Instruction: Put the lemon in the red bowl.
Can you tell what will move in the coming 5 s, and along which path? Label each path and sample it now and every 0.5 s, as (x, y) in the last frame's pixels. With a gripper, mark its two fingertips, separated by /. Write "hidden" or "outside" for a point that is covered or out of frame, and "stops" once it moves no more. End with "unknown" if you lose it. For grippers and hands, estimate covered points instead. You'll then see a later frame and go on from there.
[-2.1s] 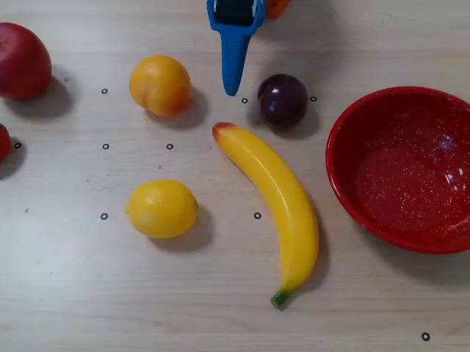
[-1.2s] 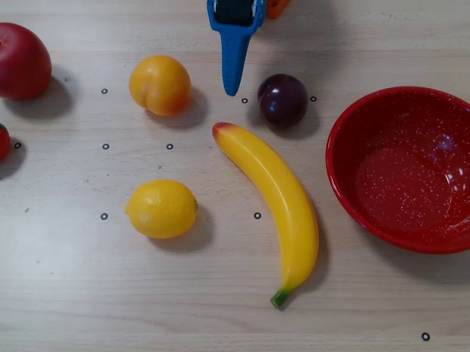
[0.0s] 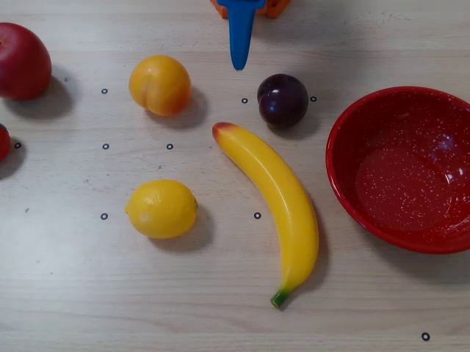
blue gripper: (239, 69)/(239, 65) (204, 59)/(205, 57) (168, 98)/(170, 94) (153, 158)/(160, 130) (149, 222)/(166, 153) (150, 269)/(171, 170) (153, 278)/(171, 173) (151, 285)/(170, 176) (153, 284)/(170, 177) (157, 274)/(170, 177) (162, 261)/(169, 176)

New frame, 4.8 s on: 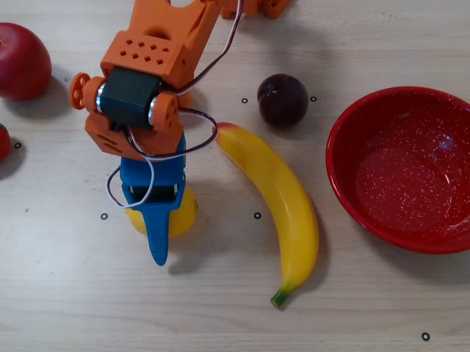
yellow lemon: (162, 209) (160, 204) (181, 177) (235, 115) (289, 53) (405, 91) (404, 141) (396, 178) (398, 203) (389, 187) (399, 204)
blue gripper: (161, 264)/(170, 177) (163, 256)/(169, 176) (187, 228)/(188, 153) (244, 170)/(237, 97) (300, 111)/(286, 42) (449, 135)/(389, 82) (448, 166)/(398, 131) (440, 148)/(427, 141) (353, 126)/(348, 121) (265, 87)/(265, 81) (256, 104)/(256, 97)

